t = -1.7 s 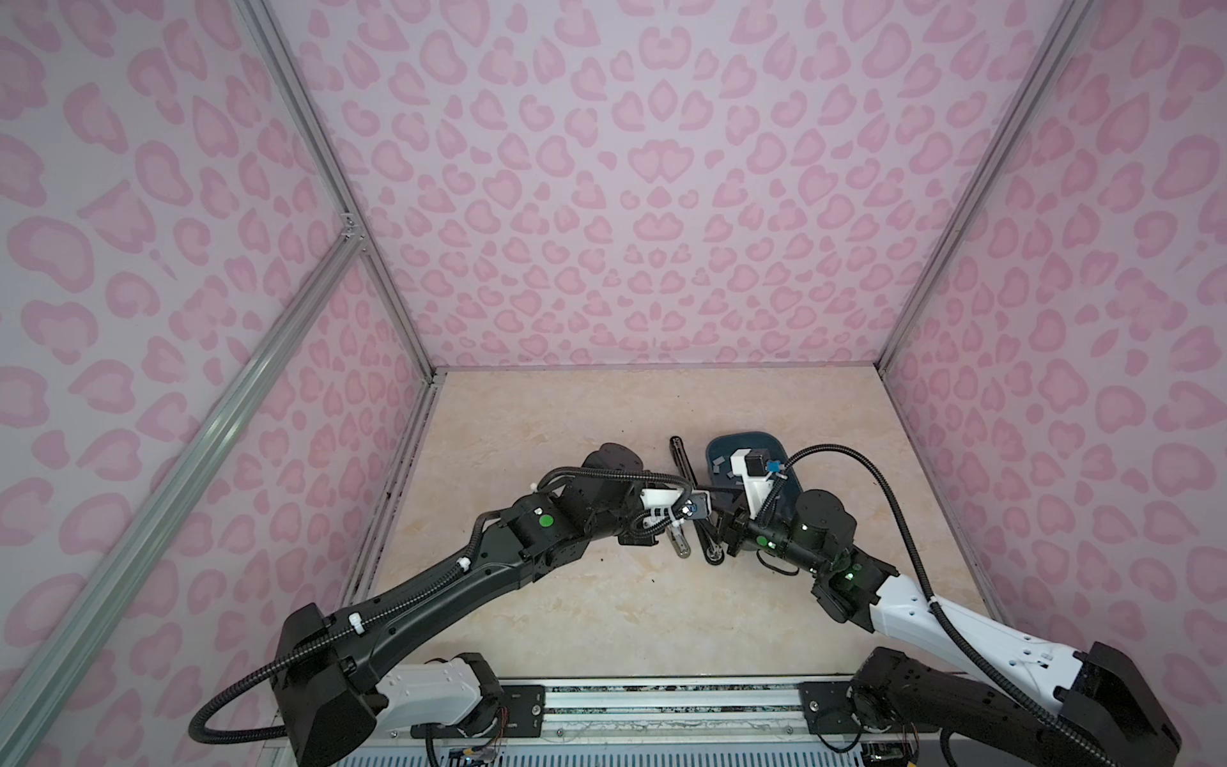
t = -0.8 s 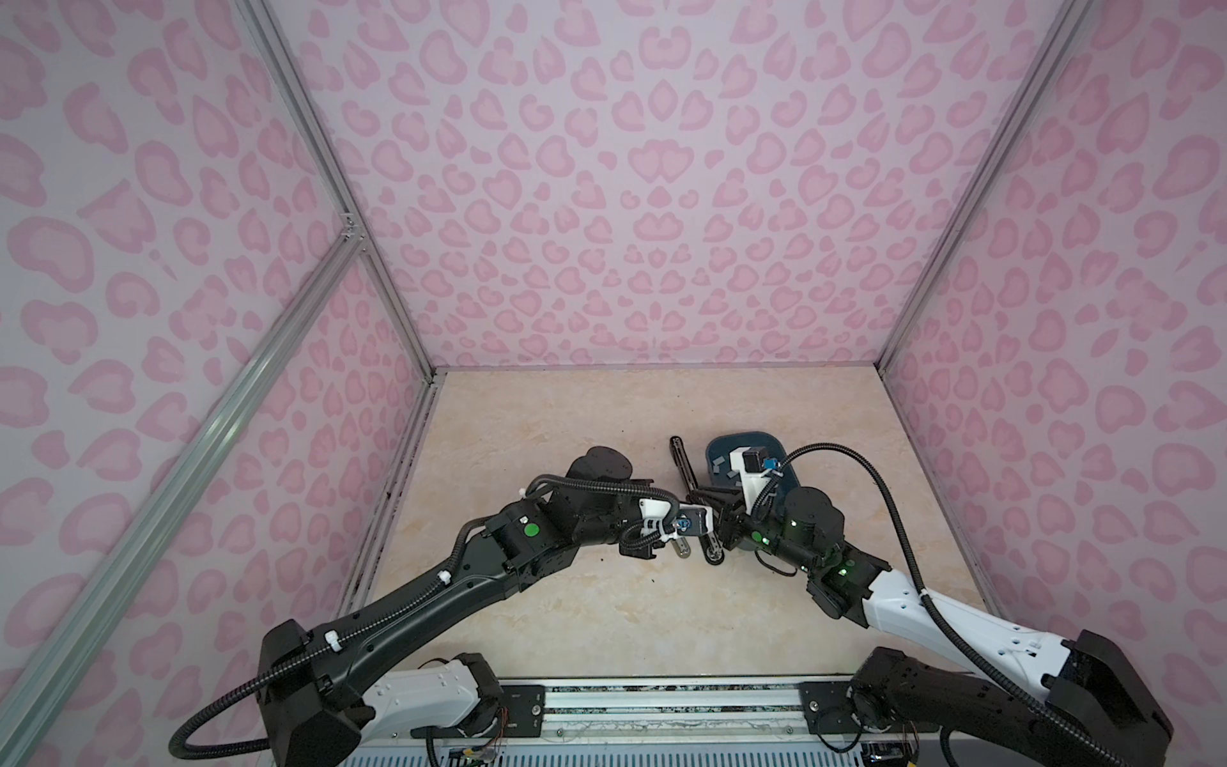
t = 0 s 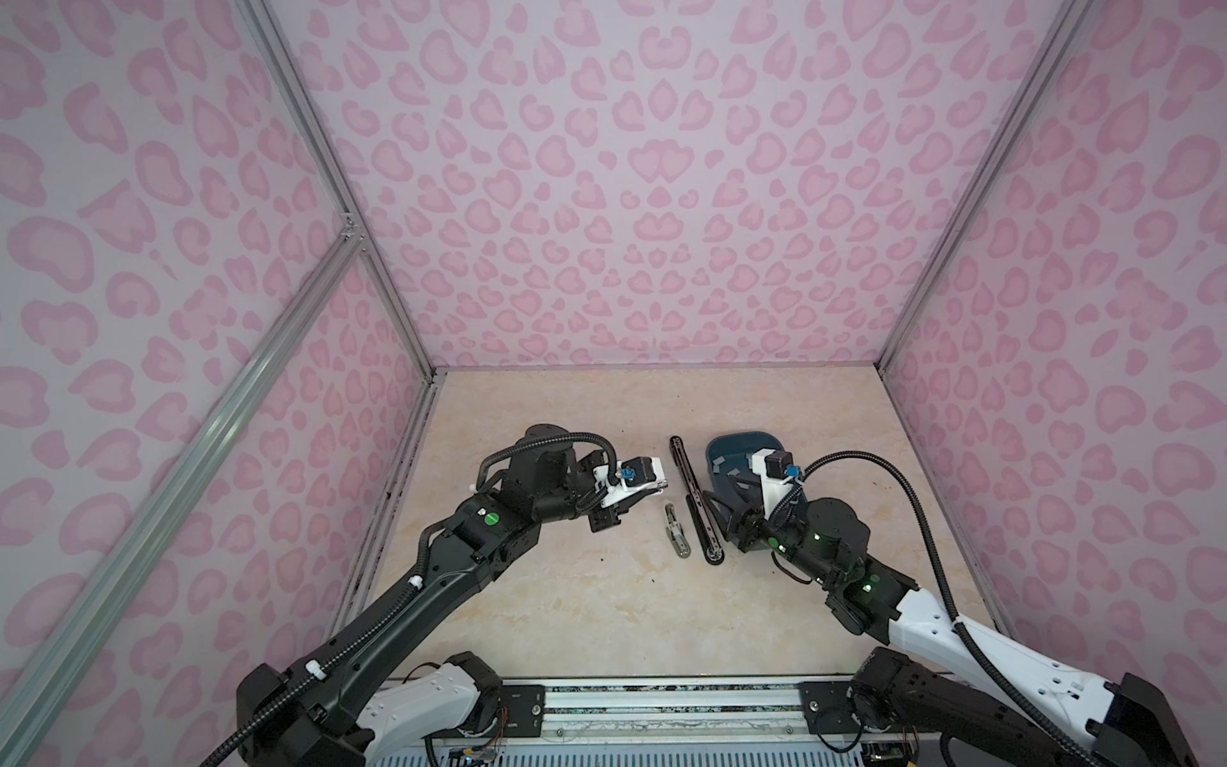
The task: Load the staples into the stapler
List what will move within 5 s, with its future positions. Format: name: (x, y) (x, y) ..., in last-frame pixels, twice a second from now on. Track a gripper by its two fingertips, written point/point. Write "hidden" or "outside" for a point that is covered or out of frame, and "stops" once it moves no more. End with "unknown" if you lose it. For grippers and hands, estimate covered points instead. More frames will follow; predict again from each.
small pink stapler: (642, 493) (652, 518) (661, 543) (665, 545) (668, 547) (671, 539) (679, 500) hidden hidden hidden hidden
robot's left gripper: (654, 476)/(657, 490) (666, 510)/(666, 526) (667, 537)/(664, 552) (670, 539)/(666, 554) (673, 543)/(669, 559) (674, 524)/(667, 565) (568, 390)/(622, 404) (521, 474)/(567, 450) (502, 524)/(553, 509) (473, 547)/(525, 526) (472, 550)/(522, 529)
robot's right gripper: (702, 494)/(725, 479) (667, 553)/(690, 510) (664, 556)/(678, 523) (659, 563)/(670, 531) (657, 557)/(665, 537) (659, 550)/(664, 537) (669, 511)/(678, 504) (643, 526)/(652, 521) (638, 537)/(647, 532) (634, 547)/(644, 542) (631, 547)/(648, 537)

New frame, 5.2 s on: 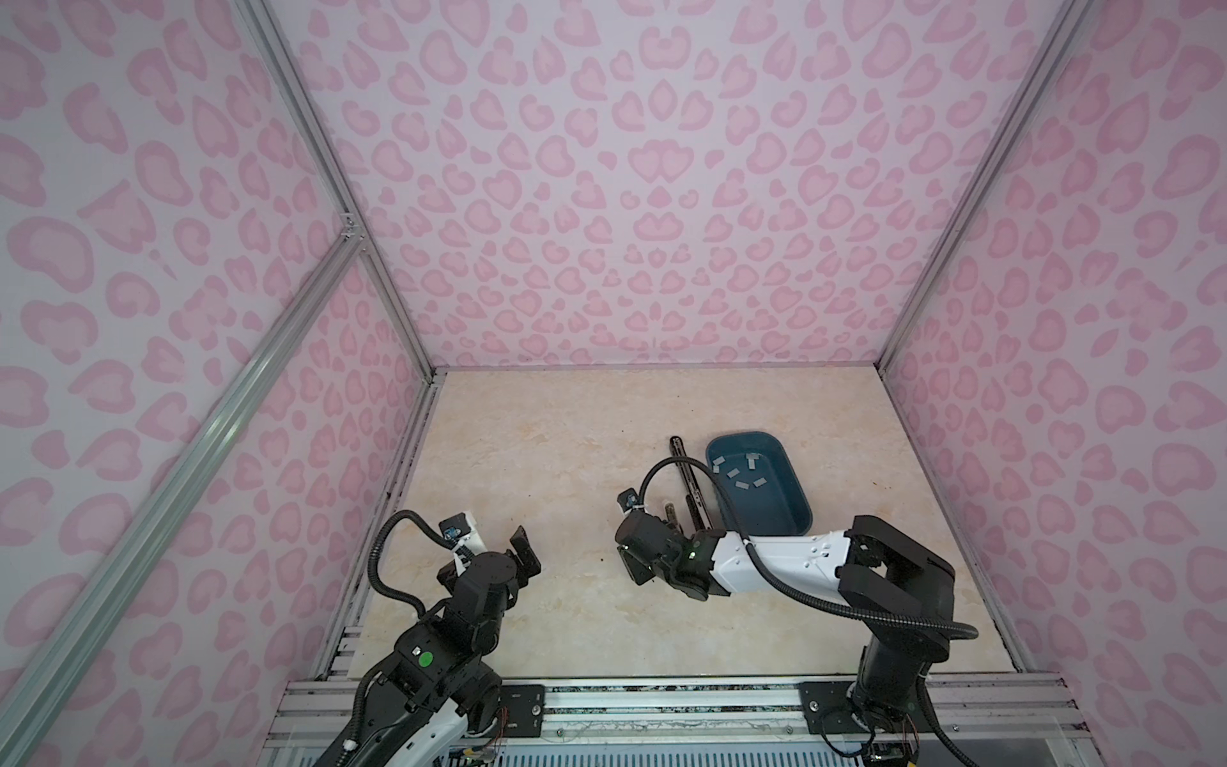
robot's left gripper: (472, 551)/(522, 529) (476, 551)/(527, 533) (476, 551)/(524, 533) (497, 548)/(546, 539) (506, 545)/(558, 538) stops
robot's right gripper: (625, 548)/(648, 534) (688, 483)/(709, 477) (765, 449)/(782, 451) (751, 437)/(766, 436) (746, 456)/(757, 455) stops

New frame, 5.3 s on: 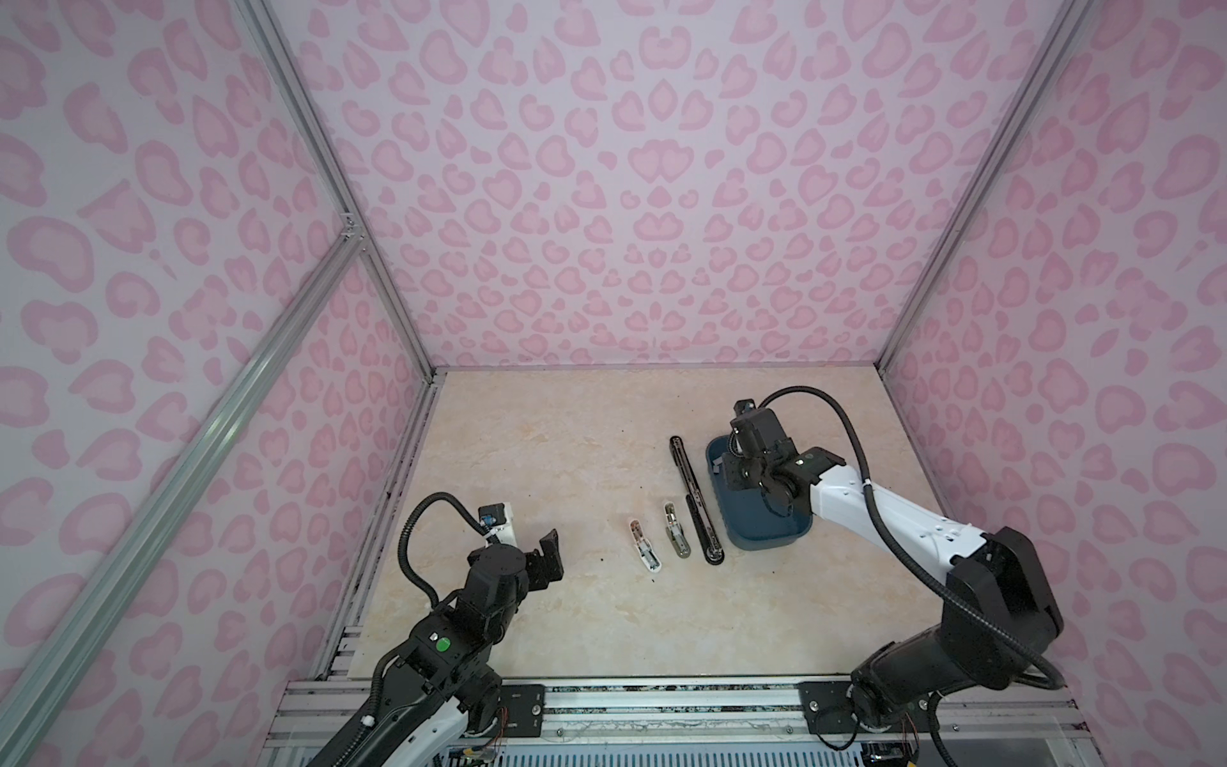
robot's right gripper: (735, 463)/(738, 462) (697, 487)/(700, 485) (654, 513)/(657, 512) (647, 537)/(650, 535) (643, 538)/(647, 536) (642, 546)/(645, 544) (642, 545)/(645, 543) (645, 543)/(646, 543) (660, 523)/(663, 522) (753, 488)/(781, 499) (887, 538)/(907, 571)

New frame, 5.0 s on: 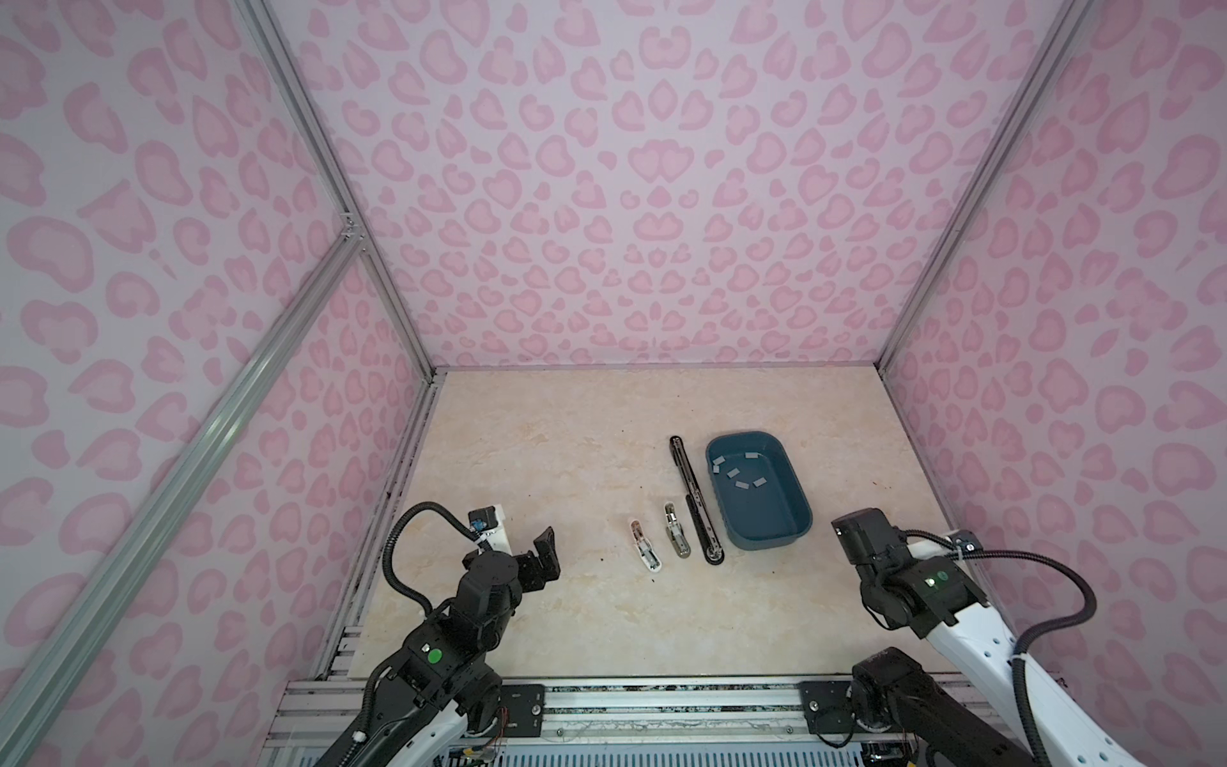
robot's right gripper: (887, 538)/(907, 571) (903, 556)/(927, 609) (909, 603)/(922, 656) (899, 609)/(910, 662) (898, 612)/(906, 667) (903, 607)/(911, 660) (855, 564)/(873, 612) (786, 540)/(813, 581) (808, 533)/(846, 568) (817, 573)/(849, 594) (816, 584)/(839, 598)

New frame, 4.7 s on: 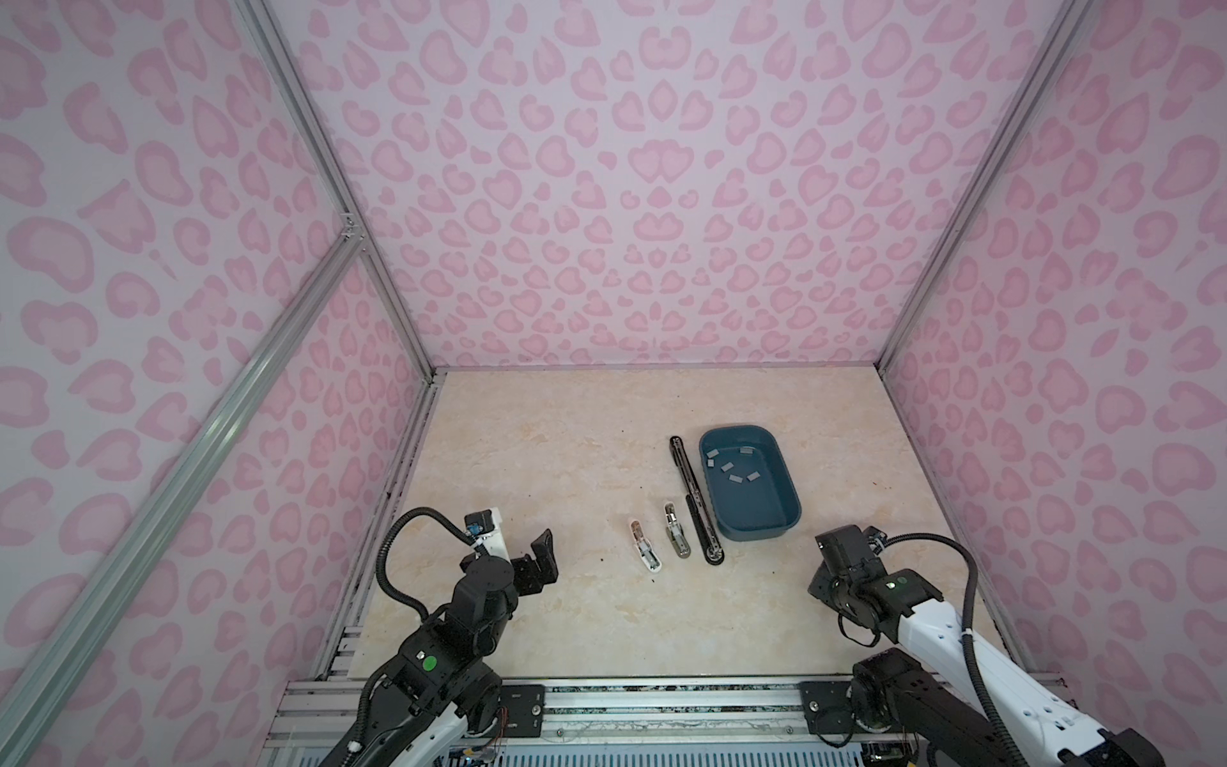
robot's right gripper: (819, 580)/(843, 595) (817, 587)/(837, 598) (817, 586)/(830, 592) (817, 584)/(823, 587) (816, 574)/(822, 577) (813, 517)/(818, 520) (741, 462)/(747, 461) (731, 487)/(740, 485) (744, 471)/(762, 474) stops

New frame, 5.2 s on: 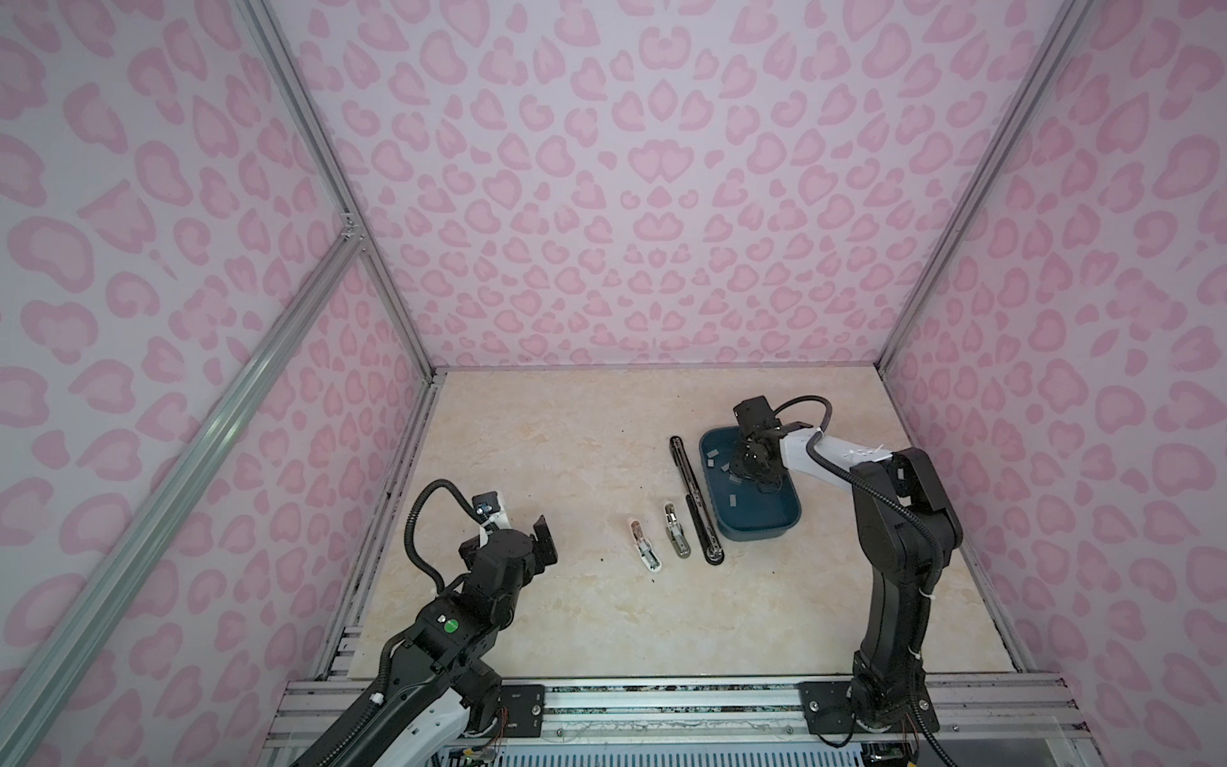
robot's right gripper: (738, 469)/(753, 472) (750, 473)/(755, 474) (748, 472)/(753, 473) (742, 462)/(748, 462) (705, 490)/(711, 488) (649, 528)/(654, 525) (644, 543)/(648, 541) stops

